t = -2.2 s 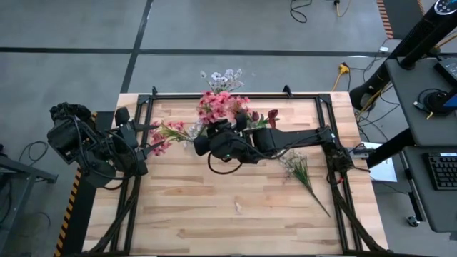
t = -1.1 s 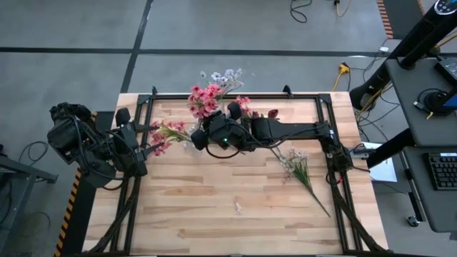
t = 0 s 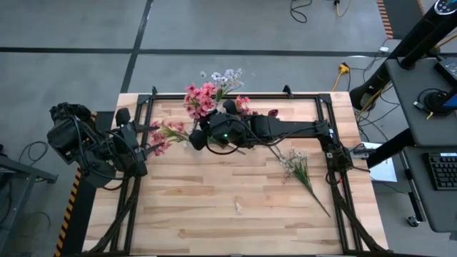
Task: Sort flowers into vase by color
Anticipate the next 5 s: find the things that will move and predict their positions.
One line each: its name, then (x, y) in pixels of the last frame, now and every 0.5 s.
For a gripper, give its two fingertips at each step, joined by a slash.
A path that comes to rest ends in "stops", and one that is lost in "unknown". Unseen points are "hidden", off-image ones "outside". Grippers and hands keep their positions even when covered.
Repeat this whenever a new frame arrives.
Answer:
pink flower bunch: (199, 106) (199, 107) (199, 107) (198, 107) (198, 107) (198, 108) (197, 109) (193, 109) (190, 109) stops
robot's right gripper: (198, 116)/(197, 116) (199, 115)/(198, 116) (198, 116)/(197, 117) (198, 115)/(195, 117) (199, 114)/(193, 118) (199, 113)/(193, 118) (199, 114)/(193, 119) (193, 119)/(188, 122) (191, 117)/(186, 119) stops

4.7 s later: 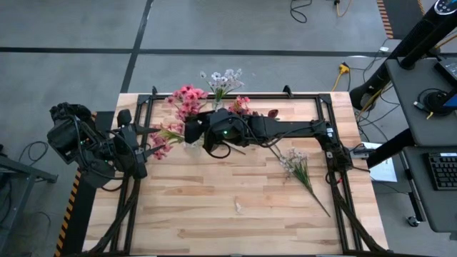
robot's left gripper: (161, 131)/(165, 144) (161, 131)/(165, 144) (163, 133)/(167, 147) (164, 134)/(167, 147) (164, 134)/(168, 147) (166, 136)/(170, 150) (177, 145)/(182, 157) (178, 130)/(185, 144) (181, 119)/(188, 133) (186, 120)/(191, 131) (187, 122)/(189, 125)

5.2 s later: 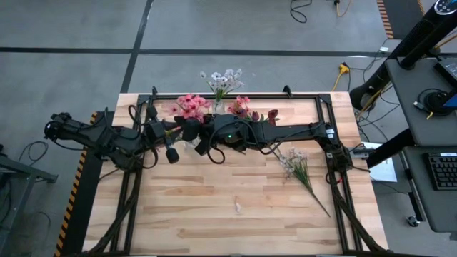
pink flower bunch: (190, 113) (191, 110) (189, 112) (187, 116) (187, 115) (188, 114) (183, 117) (183, 117) (182, 117) stops
robot's left gripper: (187, 123)/(188, 124) (185, 121)/(185, 121) (185, 121)/(185, 121) (184, 122)/(184, 122) (184, 123)/(184, 123) (184, 124)/(184, 124) (185, 124)/(185, 124) (184, 123)/(184, 123) (184, 123)/(184, 123) (182, 120)/(184, 123) (176, 115)/(180, 124)
robot's right gripper: (187, 116)/(175, 118) (190, 112)/(178, 113) (192, 115)/(180, 116) (199, 105)/(189, 103) (207, 105)/(208, 94) (210, 122)/(215, 107) (208, 148)/(211, 127) (195, 132)/(199, 116) (189, 129)/(191, 119) (189, 124)/(190, 120) (189, 122)/(189, 122)

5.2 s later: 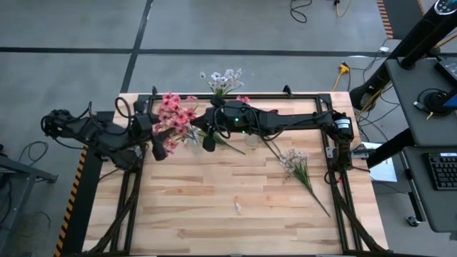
pink flower bunch: (178, 118) (180, 119) (181, 119) (182, 120) (184, 121) (184, 123) stops
robot's right gripper: (189, 122)/(189, 122) (191, 122)/(191, 121) (193, 125)/(193, 124) (194, 126)/(195, 126) (195, 128)/(195, 127) (194, 131)/(194, 130) (194, 132)/(194, 132) (192, 131)/(192, 130) (192, 131)/(192, 130) (192, 134)/(194, 126) (201, 135)/(203, 125)

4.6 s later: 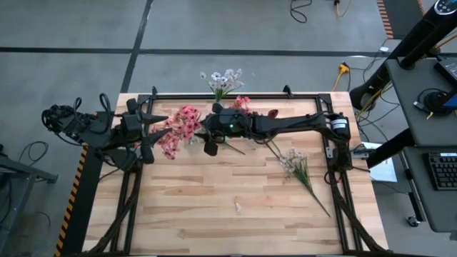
robot's left gripper: (169, 118)/(172, 128) (166, 124)/(169, 134) (172, 147)/(173, 157) (164, 163)/(164, 173) (157, 191)/(156, 201) (169, 220)/(168, 229) (180, 215)/(181, 223) (187, 204)/(188, 210) (187, 199)/(188, 205) stops
robot's right gripper: (193, 134)/(195, 125) (204, 137)/(206, 127) (233, 163)/(233, 152) (246, 198)/(245, 187) (255, 207)/(257, 197) (241, 185)/(245, 177) (232, 158)/(236, 150) (225, 155)/(230, 148) (225, 149)/(230, 142) (223, 154)/(227, 147) (228, 149)/(233, 143)

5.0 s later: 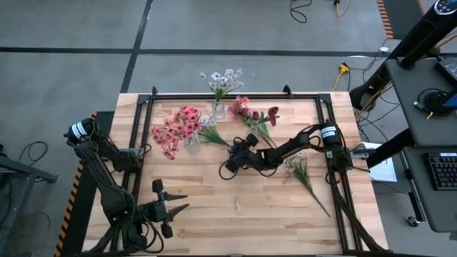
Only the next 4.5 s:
pale lavender flower bunch: (207, 133) (208, 135) (210, 136) (220, 146) (226, 153) (229, 159) stops
robot's right gripper: (228, 149)/(233, 143) (230, 153)/(233, 149) (232, 156)/(232, 156) (240, 161)/(241, 161) (255, 174)/(255, 174) (255, 179)/(256, 177) (250, 181)/(253, 172) (241, 178)/(244, 169) (242, 173)/(244, 169) (243, 170)/(244, 170)

